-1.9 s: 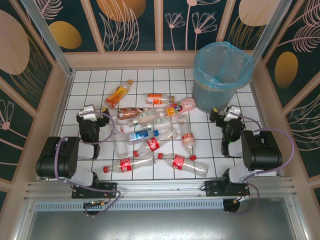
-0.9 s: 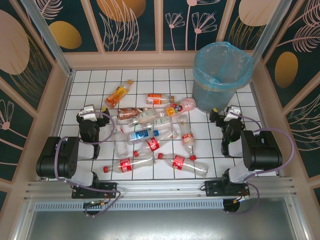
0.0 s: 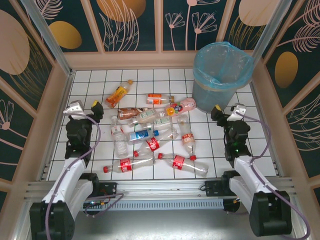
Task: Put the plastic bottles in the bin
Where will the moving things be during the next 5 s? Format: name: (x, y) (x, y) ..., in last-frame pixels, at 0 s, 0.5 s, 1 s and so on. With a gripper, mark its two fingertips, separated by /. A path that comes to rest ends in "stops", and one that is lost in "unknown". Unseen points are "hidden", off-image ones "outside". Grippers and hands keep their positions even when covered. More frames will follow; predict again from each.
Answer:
clear cola bottle with red label: (184, 164) (184, 164) (184, 164) (184, 164) (184, 165) (184, 167) (185, 166) (190, 148) (198, 88) hidden hidden
robot's left gripper: (80, 105)/(95, 101) (93, 102)/(105, 102) (128, 111)/(139, 115) (124, 115)/(136, 118) (121, 115)/(134, 117) (119, 113)/(133, 116) (118, 113)/(133, 116) (122, 94)/(137, 98) (137, 71)/(150, 75) (142, 57)/(155, 61) (144, 68)/(157, 72)
robot's right gripper: (217, 106)/(232, 108) (189, 119)/(199, 118) (165, 141)/(173, 135) (164, 155)/(170, 148) (161, 160)/(166, 153) (162, 160)/(166, 153) (164, 158)/(167, 154) (168, 139)/(171, 136) (184, 67)/(189, 65) (224, 15)/(231, 15) (224, 35)/(229, 36)

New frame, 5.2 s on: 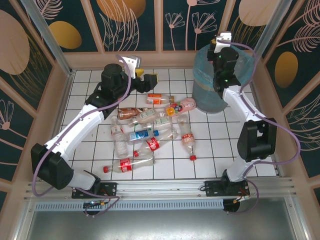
cola bottle with faded red label: (186, 136) (186, 136) (186, 136) (186, 136) (186, 136) (186, 136) (186, 136) (186, 136) (185, 136) (186, 135) (177, 128)
robot's left gripper: (144, 71)/(156, 75) (143, 72)/(156, 76) (142, 74)/(155, 78) (141, 74)/(154, 79) (136, 86)/(149, 91) (134, 106)/(146, 109) (136, 103)/(148, 105) (137, 103)/(149, 105) (136, 102)/(148, 105) (136, 102)/(148, 105) (136, 92)/(148, 97)
robot's right gripper: (216, 41)/(221, 40) (208, 44)/(212, 44) (207, 48)/(218, 49) (202, 45)/(218, 47) (183, 50)/(198, 49) (178, 124)/(187, 124) (189, 150)/(198, 152) (189, 154)/(196, 156) (187, 154)/(194, 156) (187, 156)/(192, 157) (185, 146)/(190, 147)

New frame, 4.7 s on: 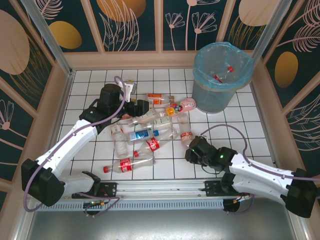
cola bottle with faded red label: (186, 134) (171, 124) (182, 88) (209, 47) (214, 52) (218, 58) (222, 71) hidden hidden (226, 82) (226, 82)
robot's left gripper: (136, 101)/(148, 104) (132, 80)/(147, 94) (143, 95)/(147, 116) (141, 97)/(149, 118) (139, 105)/(147, 125) (139, 106)/(147, 126) (138, 106)/(146, 126) (136, 104)/(146, 124) (118, 79)/(138, 88) (91, 100)/(110, 95) (78, 95)/(95, 87)
robot's right gripper: (188, 155)/(192, 155) (180, 146)/(184, 146) (174, 138)/(177, 139) (199, 78)/(201, 81) (202, 66)/(201, 72) (207, 68)/(204, 73) (213, 61)/(204, 71) (216, 48)/(205, 59) (176, 49)/(178, 57) (134, 125)/(139, 117) (128, 168)/(128, 156)

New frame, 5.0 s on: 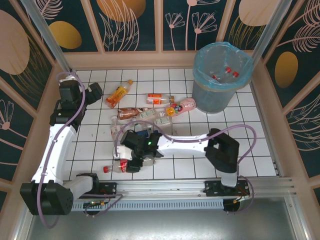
clear cola bottle with red label: (130, 164) (128, 161) (125, 157) (122, 154) (163, 71) (181, 68) (198, 65) (216, 62) (211, 71) (209, 74) (209, 75)
robot's left gripper: (78, 95)/(95, 87) (80, 101)/(97, 93) (80, 100)/(97, 93) (69, 86)/(89, 80) (82, 59)/(97, 57) (122, 65)/(136, 65) (124, 69)/(137, 70) (124, 71)/(138, 71) (123, 71)/(137, 71) (121, 80)/(136, 81) (120, 107)/(134, 108)
robot's right gripper: (128, 168)/(128, 156) (126, 170)/(126, 157) (127, 170)/(127, 159) (122, 160)/(123, 150) (156, 74)/(166, 67) (207, 43)/(217, 43) (211, 53)/(220, 54) (206, 54)/(220, 56) (206, 53)/(221, 55) (194, 42)/(209, 42) (152, 102)/(160, 90)

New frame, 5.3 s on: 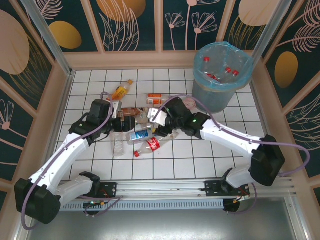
clear cola bottle with red label: (157, 143) (157, 143) (157, 143) (157, 144) (157, 145) (162, 116) (191, 61) (205, 51) (211, 45) (218, 54) (220, 59)
robot's left gripper: (119, 121)/(134, 121) (117, 127)/(132, 127) (117, 128)/(131, 127) (116, 127)/(131, 126) (114, 123)/(129, 122) (107, 92)/(124, 93) (123, 71)/(137, 71) (131, 70)/(145, 71) (132, 74)/(146, 75) (132, 77)/(146, 78) (133, 81)/(146, 81)
robot's right gripper: (154, 129)/(157, 115) (154, 144)/(153, 131) (151, 153)/(150, 140) (155, 155)/(153, 143) (153, 154)/(152, 144) (154, 119)/(157, 109) (183, 50)/(194, 44) (201, 42)/(212, 40) (205, 36)/(217, 35) (215, 49)/(225, 48) (214, 55)/(224, 54)

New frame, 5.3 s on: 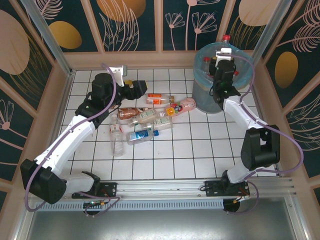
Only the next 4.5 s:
clear cola bottle with red label: (222, 63) (218, 72) (217, 75) stops
robot's left gripper: (132, 82)/(146, 82) (132, 83)/(146, 83) (132, 83)/(145, 83) (130, 88)/(144, 88) (117, 102)/(133, 102) (88, 122)/(105, 115) (74, 122)/(93, 114) (75, 122)/(95, 115) stops
robot's right gripper: (218, 58)/(228, 58) (216, 61)/(230, 62) (217, 58)/(233, 60) (205, 50)/(219, 51) (164, 62)/(176, 59) (112, 97)/(124, 94) (107, 122)/(120, 118) (110, 128)/(122, 124) (108, 131)/(120, 127) (109, 134)/(120, 131)

